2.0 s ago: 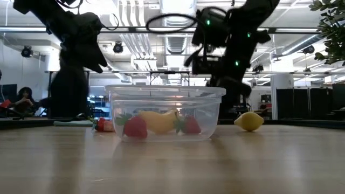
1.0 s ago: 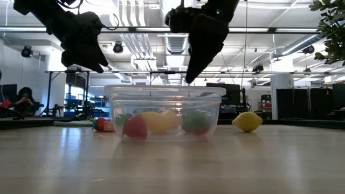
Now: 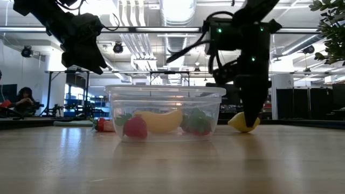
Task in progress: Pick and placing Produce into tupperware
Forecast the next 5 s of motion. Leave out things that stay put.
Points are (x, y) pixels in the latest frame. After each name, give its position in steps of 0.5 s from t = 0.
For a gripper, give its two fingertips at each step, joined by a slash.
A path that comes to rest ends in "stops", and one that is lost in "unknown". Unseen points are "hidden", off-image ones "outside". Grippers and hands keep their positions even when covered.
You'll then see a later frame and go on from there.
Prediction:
yellow lemon: (244, 122) (244, 122) (245, 122) (203, 87) (173, 76) (180, 108) (184, 121) stops
yellow banana: (158, 121) (158, 121) (158, 121) (158, 121) (158, 121) (150, 121) (146, 121) stops
red strawberry: (191, 124) (191, 124) (191, 124) (191, 124) (190, 124) (175, 123) (169, 123) stops
robot's right gripper: (248, 127)/(250, 123) (242, 132)/(246, 129) (243, 133)/(246, 130) (192, 83)/(198, 88) (166, 77)/(171, 89) (166, 80)/(174, 89) (167, 76)/(179, 84) (190, 98)/(204, 101) (197, 112)/(211, 115) (190, 117)/(199, 117) (192, 125)/(197, 123)

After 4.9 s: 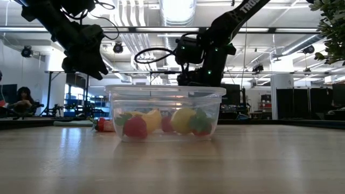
robot's right gripper: (195, 125)/(200, 124) (186, 123)/(190, 122) (187, 127)/(191, 126) (188, 127)/(192, 126) (178, 112)/(182, 114) (174, 81)/(175, 88) (164, 82)/(172, 89) (175, 88)/(189, 92) (176, 109)/(189, 110) (181, 117)/(191, 117) (177, 116)/(187, 117)

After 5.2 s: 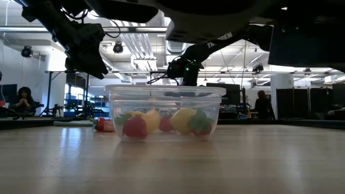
red strawberry: hidden hidden hidden hidden hidden hidden hidden (167, 76) (166, 126) stops
robot's left gripper: (103, 78)/(107, 74) (104, 78)/(107, 74) (103, 78)/(107, 74) (103, 78)/(107, 74) (103, 78)/(107, 74) (103, 78)/(107, 74) (103, 78)/(107, 74) (104, 78)/(108, 74) (102, 79)/(107, 74) (101, 80)/(106, 75) (97, 82)/(102, 78)
robot's right gripper: (178, 116)/(188, 117) (177, 118)/(187, 119) (177, 121)/(187, 122) (179, 121)/(186, 122) (180, 122)/(186, 122) (178, 117)/(183, 117) (168, 94)/(173, 97) (163, 75)/(167, 81) (163, 77)/(170, 84) (166, 98)/(175, 101) (170, 120)/(178, 120)

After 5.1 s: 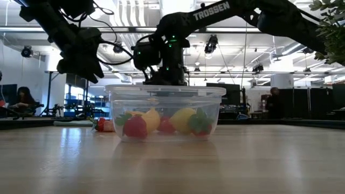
red strawberry: hidden hidden hidden hidden hidden hidden (173, 76) (165, 100) (157, 123) stops
robot's left gripper: (97, 82)/(102, 78) (99, 81)/(104, 76) (99, 81)/(104, 76) (102, 79)/(107, 74) (105, 77)/(110, 71) (104, 78)/(109, 72) (101, 80)/(106, 75) (98, 81)/(103, 76) (82, 76)/(85, 73) (78, 79)/(82, 76) (84, 89)/(89, 86)
robot's right gripper: (170, 122)/(179, 121) (168, 125)/(177, 124) (168, 126)/(177, 125) (167, 126)/(176, 125) (169, 126)/(176, 125) (169, 101)/(175, 102) (172, 72)/(178, 80) (159, 80)/(170, 85) (150, 97)/(158, 100) (155, 117)/(161, 115) (157, 126)/(163, 124)

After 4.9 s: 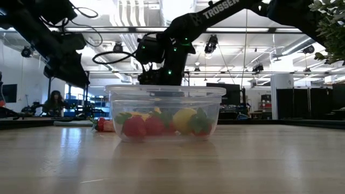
robot's left gripper: (84, 87)/(89, 84) (85, 92)/(89, 90) (85, 92)/(90, 90) (86, 91)/(90, 89) (88, 90)/(93, 88) (89, 90)/(93, 88) (93, 84)/(96, 80) (113, 83)/(117, 80) (136, 94)/(141, 91) (138, 109)/(145, 107) (133, 120)/(141, 119)
robot's right gripper: (157, 124)/(163, 122) (152, 126)/(159, 124) (157, 126)/(162, 125) (155, 120)/(159, 120) (164, 71)/(165, 76) (180, 79)/(182, 87) (151, 67)/(163, 75) (159, 42)/(171, 53) (184, 32)/(199, 40) (190, 28)/(206, 36) (191, 29)/(206, 36)

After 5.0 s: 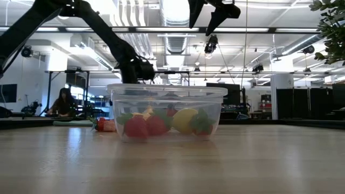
pinkish round fruit: hidden hidden hidden hidden hidden hidden (146, 60) (162, 107) (166, 122) stops
robot's left gripper: (133, 120)/(141, 119) (136, 116)/(144, 116) (138, 118)/(145, 117) (137, 121)/(144, 121) (138, 123)/(142, 123) (150, 93)/(152, 92) (147, 67)/(147, 62) (142, 88)/(145, 80) (136, 84)/(142, 78) (131, 111)/(138, 108) (136, 120)/(142, 119)
robot's right gripper: (191, 29)/(206, 36) (191, 29)/(205, 36) (191, 29)/(205, 35) (191, 29)/(205, 35) (191, 29)/(205, 35) (193, 30)/(206, 36) (197, 32)/(209, 37) (197, 32)/(209, 36) (197, 31)/(209, 36) (203, 33)/(214, 37) (203, 34)/(214, 38)

